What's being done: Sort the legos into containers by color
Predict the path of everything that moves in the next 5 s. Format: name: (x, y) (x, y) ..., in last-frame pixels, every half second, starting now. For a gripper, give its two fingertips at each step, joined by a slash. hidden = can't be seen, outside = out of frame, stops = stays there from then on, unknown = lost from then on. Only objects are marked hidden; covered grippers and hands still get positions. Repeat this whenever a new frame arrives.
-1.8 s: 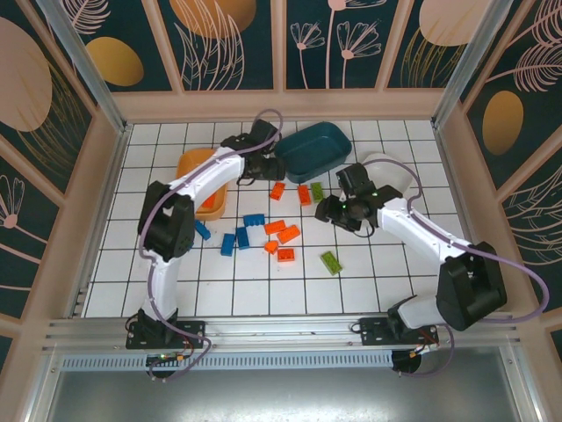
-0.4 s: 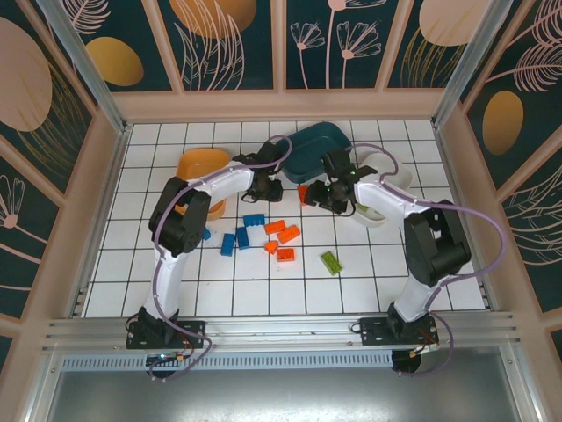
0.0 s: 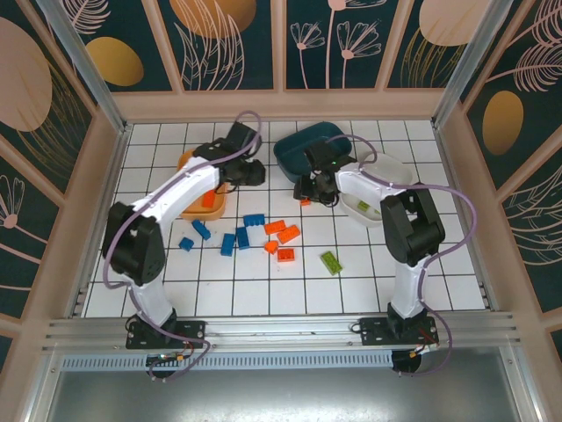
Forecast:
orange lego brick: (304, 194) (304, 194) (304, 194) (304, 194) hidden (283, 191) (245, 186) (212, 183) (205, 200) hidden hidden
robot's left gripper: (250, 177)/(258, 177) (198, 192)/(207, 191) (190, 200)/(205, 197) (190, 197)/(208, 192) (189, 192)/(207, 185) (192, 200)/(210, 191) (180, 192)/(200, 180) (175, 211)/(198, 198) (172, 207)/(197, 193) (207, 218)/(230, 207) (228, 226)/(252, 217)
robot's right gripper: (300, 196)/(315, 198) (295, 199)/(310, 201) (294, 196)/(309, 197) (298, 200)/(312, 200) (299, 202)/(309, 201) (299, 207)/(308, 207) (243, 195)/(249, 196) (209, 191)/(215, 193) (208, 188)/(217, 191) (280, 212)/(297, 211) (323, 262)/(341, 260)

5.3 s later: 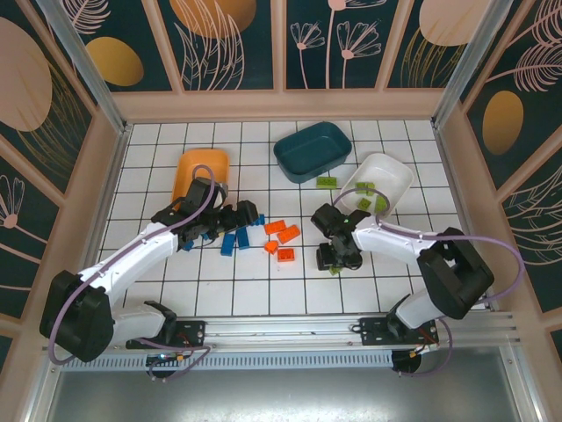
green lego brick: (331, 262) (329, 253) (355, 200) (364, 193) (367, 200) (370, 206) (370, 206) hidden hidden hidden hidden
robot's left gripper: (230, 225)/(255, 215) (234, 226)/(259, 215) (240, 223)/(263, 211) (250, 226)/(273, 215) (251, 228)/(275, 217) (252, 226)/(277, 216) (242, 219)/(270, 212) (276, 212)/(298, 219) (290, 221)/(306, 230) (287, 224)/(302, 234) (288, 224)/(297, 230)
robot's right gripper: (325, 266)/(343, 264) (329, 262)/(337, 261) (345, 189)/(351, 194) (381, 189)/(385, 195) (377, 196)/(382, 203) (375, 192)/(383, 203) (321, 195)/(333, 201) (342, 202)/(354, 210) (350, 213)/(361, 222) stops

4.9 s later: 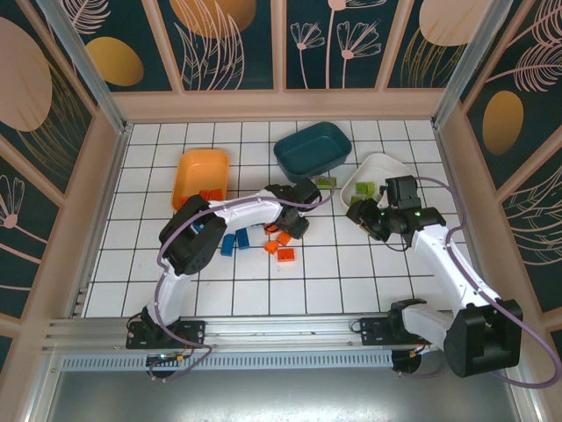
orange lego brick: (287, 235) (287, 235) (287, 235) (286, 236) (285, 237) (285, 237) (293, 235) (298, 232) stops
orange lego brick: (275, 227) (274, 227) (274, 228) (273, 229) (272, 230) (271, 230) (278, 222) (279, 218) (277, 216) (275, 215) hidden
robot's left gripper: (287, 224)/(297, 230) (292, 197)/(303, 203) (283, 219)/(298, 227) (285, 223)/(301, 232) (284, 225)/(301, 234) (282, 230)/(296, 239) (290, 226)/(301, 232) (292, 218)/(310, 228) (279, 214)/(305, 225) (286, 218)/(313, 230) (289, 234)/(304, 240)
robot's right gripper: (349, 215)/(360, 225) (349, 214)/(360, 223) (347, 213)/(357, 223) (346, 218)/(356, 227) (343, 221)/(354, 230) (343, 221)/(354, 230) (343, 222)/(354, 231) (344, 220)/(354, 230) (343, 224)/(353, 233) stops

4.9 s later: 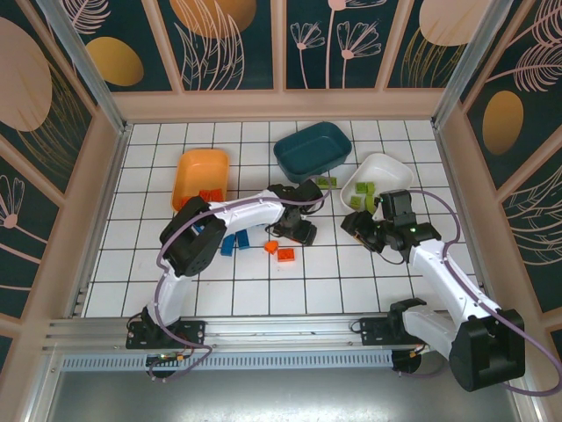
orange lego brick: (298, 232) hidden hidden hidden (193, 194) hidden hidden hidden hidden hidden hidden
robot's left gripper: (288, 233)/(306, 240) (290, 232)/(299, 236) (234, 178)/(244, 178) (194, 193)/(206, 190) (193, 193)/(216, 188) (190, 192)/(215, 184) (189, 199)/(216, 189) (185, 207)/(211, 193) (182, 215)/(208, 200) (181, 217)/(208, 201) (179, 224)/(206, 207)
robot's right gripper: (343, 226)/(354, 235) (341, 222)/(352, 231) (316, 224)/(327, 230) (277, 254)/(292, 250) (280, 266)/(299, 260) (280, 260)/(297, 256) (285, 242)/(298, 240) (235, 182)/(245, 187) (206, 179)/(215, 185) (201, 177)/(213, 186) (212, 176)/(225, 184)

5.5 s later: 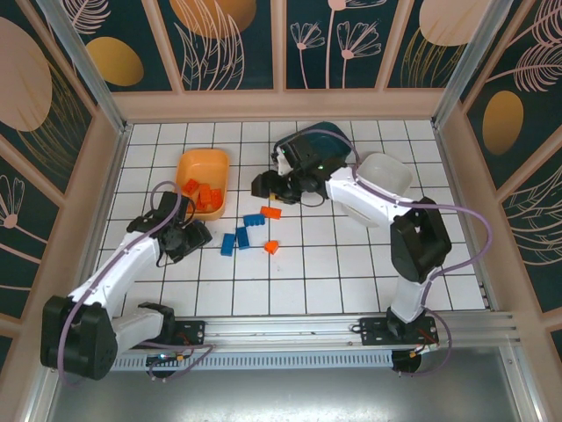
blue lego brick: hidden hidden (201, 230) (202, 228) (205, 217) (218, 183) (241, 150) (268, 146) (294, 154) (309, 161) (307, 163)
robot's left gripper: (187, 250)/(205, 239) (193, 242)/(209, 233) (198, 235)/(209, 230) (201, 232)/(206, 230) (205, 222)/(209, 220) (217, 186)/(221, 184) (240, 145)/(244, 143) (279, 138)/(283, 135) (294, 153)/(303, 146) (274, 148)/(287, 141) (266, 154)/(279, 146)
robot's right gripper: (254, 193)/(270, 197) (262, 204)/(278, 207) (264, 207)/(280, 210) (295, 197)/(312, 203) (321, 186)/(342, 186) (318, 178)/(338, 175) (314, 180)/(333, 176) (315, 189)/(328, 186) (314, 200)/(320, 199) (324, 183)/(329, 184) (363, 183)/(368, 187)

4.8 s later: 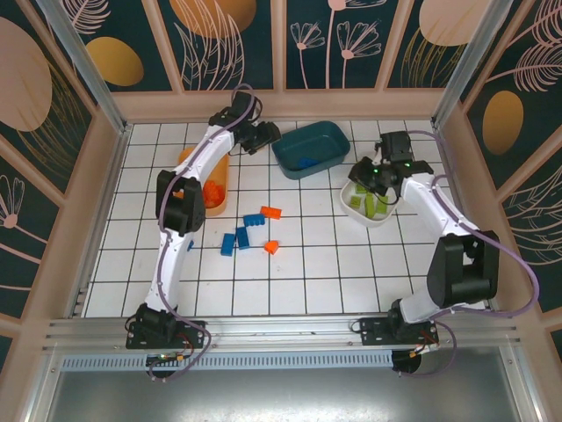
green lego brick: (370, 206) (370, 206) (370, 206) (369, 207) (352, 203) (321, 202) (309, 209) hidden hidden hidden (310, 211)
blue lego brick: (307, 164) (306, 162) (283, 177) (275, 181) (276, 179) (272, 177) (270, 176) hidden (271, 177) (271, 177) hidden
teal container: (311, 149) (310, 148) (296, 158) (289, 162) (288, 163) (282, 160) stops
white container: (377, 189) (376, 189) (375, 189) (375, 189) (360, 186) (329, 184) (315, 191) stops
robot's left gripper: (263, 147)/(276, 139) (272, 156)/(275, 154) (259, 175)/(259, 175) (253, 176)/(257, 172) (249, 172)/(253, 167) (231, 169)/(236, 164) (214, 208)/(222, 203) (201, 223)/(213, 216) (198, 227)/(210, 220) (197, 227)/(210, 220) (191, 222)/(204, 214)
robot's right gripper: (352, 177)/(357, 180) (369, 189)/(374, 194) (367, 190)/(371, 194) (357, 191)/(367, 200) (336, 185)/(347, 193) (292, 185)/(303, 188) (283, 200)/(297, 203) (265, 225)/(281, 221) (261, 248)/(276, 239) (266, 251)/(279, 243) (265, 242)/(273, 238)

